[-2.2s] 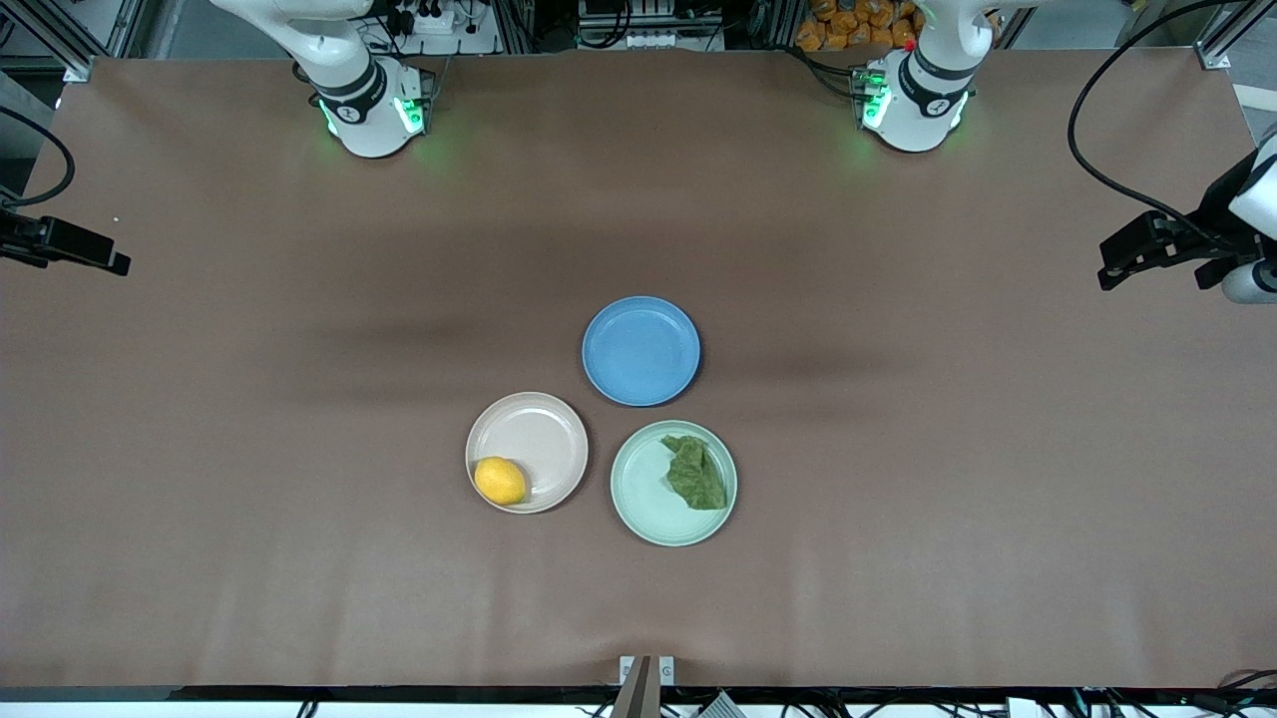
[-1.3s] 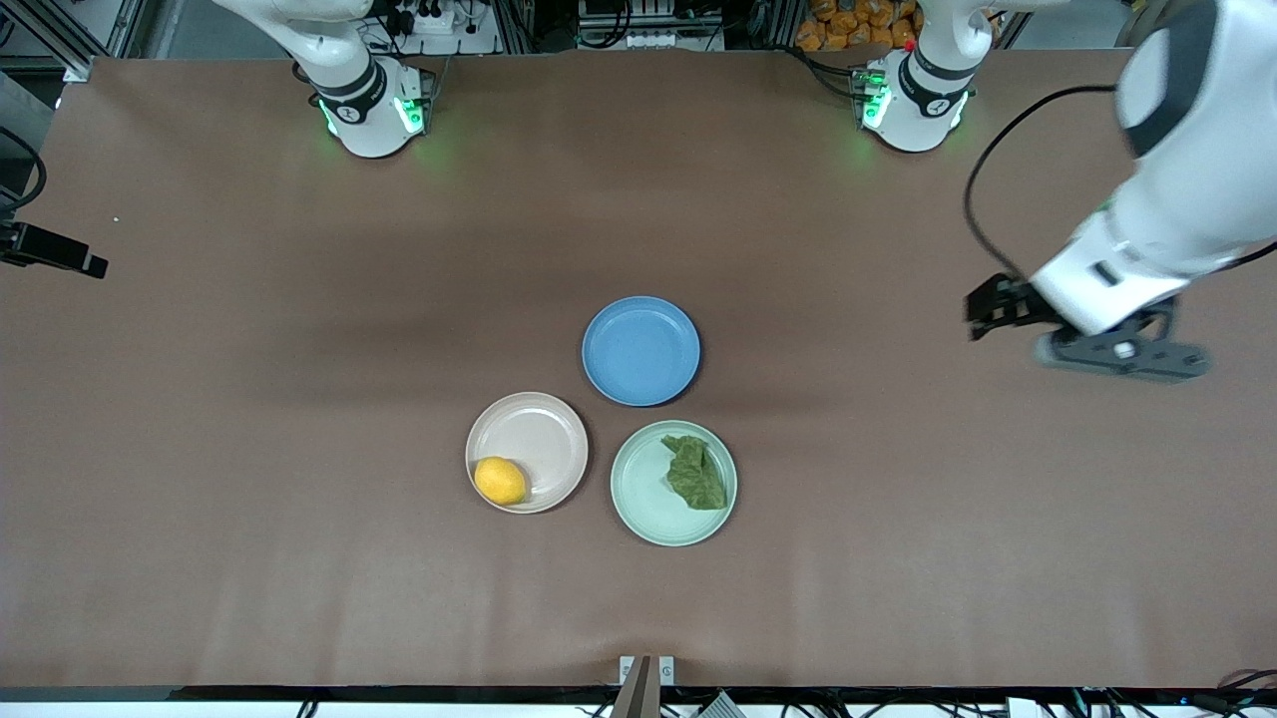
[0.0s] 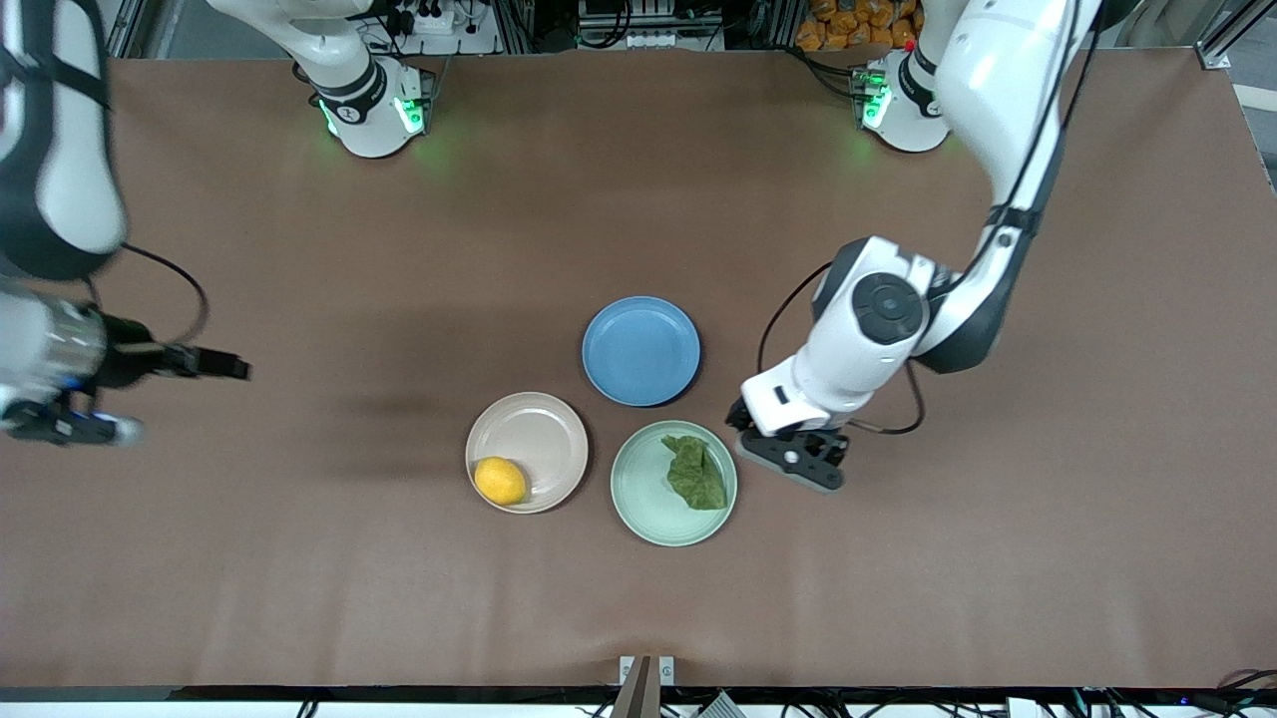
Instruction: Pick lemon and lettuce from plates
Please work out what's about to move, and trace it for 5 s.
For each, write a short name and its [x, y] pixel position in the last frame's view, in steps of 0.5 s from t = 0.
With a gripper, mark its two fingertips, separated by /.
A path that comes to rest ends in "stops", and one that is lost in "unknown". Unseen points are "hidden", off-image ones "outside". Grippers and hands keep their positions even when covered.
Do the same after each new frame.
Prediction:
green lettuce leaf: [694, 473] [694, 473] [694, 473] [695, 473] [696, 476] [695, 478] [692, 481] [689, 481] [698, 494] [830, 500] [928, 476]
robot's left gripper: [738, 443]/[796, 470] [684, 445]/[734, 474] [671, 440]/[718, 469] [671, 439]/[716, 468] [668, 439]/[713, 468] [674, 445]/[712, 470] [681, 453]/[704, 468] [689, 464]/[693, 467] [701, 476]/[704, 477] [824, 475]/[827, 476] [926, 451]/[931, 452]
robot's right gripper: [188, 371]/[249, 373] [299, 417]/[358, 412] [412, 448]/[467, 436] [456, 464]/[509, 452] [475, 483]/[529, 469] [481, 488]/[533, 474] [482, 490]/[534, 476] [484, 492]/[535, 479] [489, 492]/[532, 481] [487, 490]/[530, 480] [476, 481]/[519, 471]

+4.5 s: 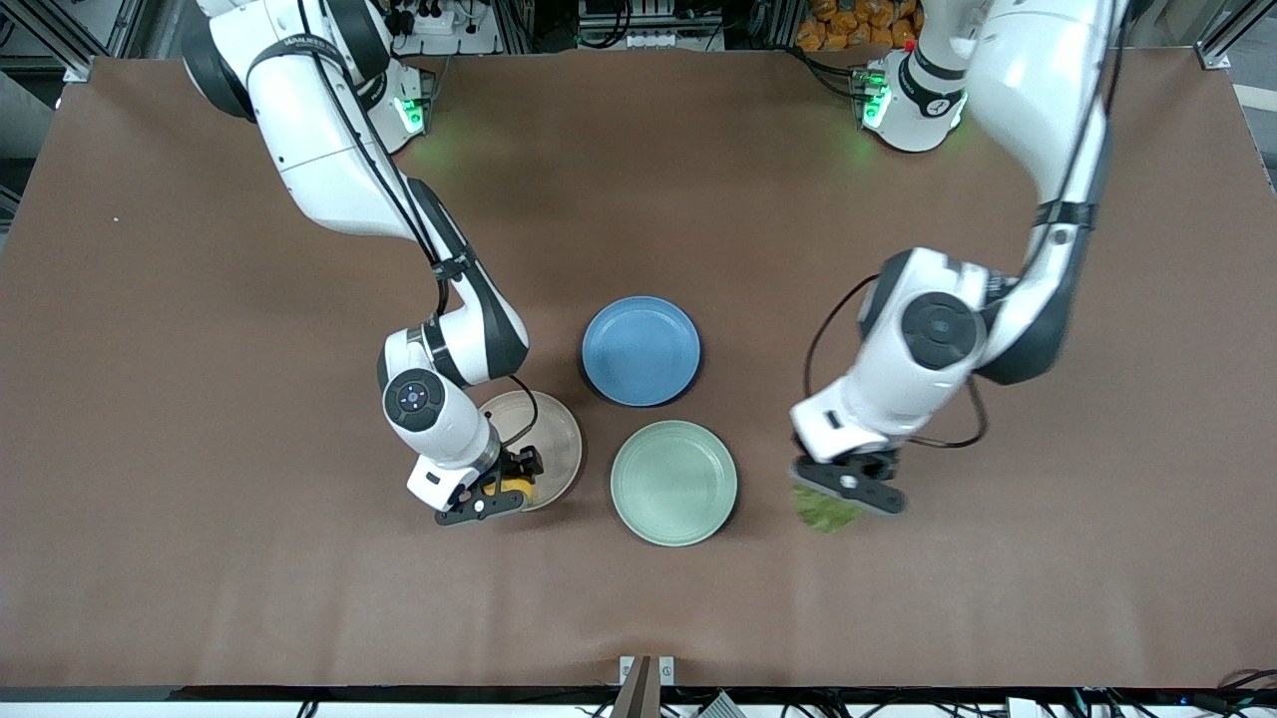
yellow lemon: [509, 485] [498, 480] [459, 477] [341, 464] [263, 432] [226, 408] [245, 396] [264, 385] [277, 382] [291, 380] [299, 388]
green lettuce leaf: [826, 501] [927, 477] [961, 475] [948, 471] stops
robot's left gripper: [818, 476]/[822, 477] [923, 451]/[928, 452] [940, 447]/[964, 450] [937, 452]/[996, 458] [987, 424]/[1060, 431] [1064, 354]/[1148, 356] [1108, 296]/[1195, 290] [1111, 275]/[1200, 270] [1109, 269]/[1197, 264] stops
robot's right gripper: [487, 491]/[530, 480] [476, 481]/[520, 471] [434, 473]/[481, 465] [316, 457]/[366, 452] [224, 428]/[274, 427] [186, 402]/[234, 399] [218, 391]/[262, 388] [247, 381]/[288, 379] [261, 391]/[300, 390] [262, 395]/[305, 394] [249, 397]/[297, 395]

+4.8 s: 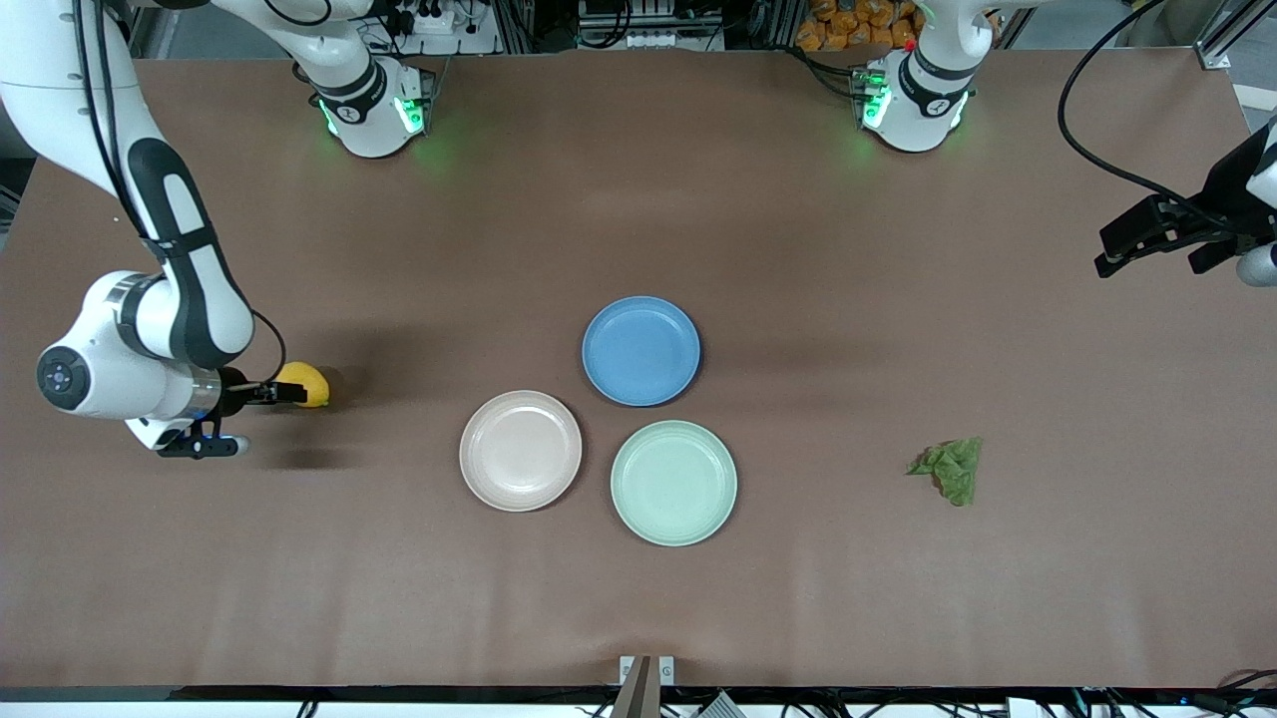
robot's right gripper: [254, 398]/[302, 396] [231, 397]/[281, 395] [178, 401]/[233, 400] [129, 376]/[187, 375] [79, 333]/[142, 332] [36, 287]/[106, 288] [61, 294]/[133, 296] stops

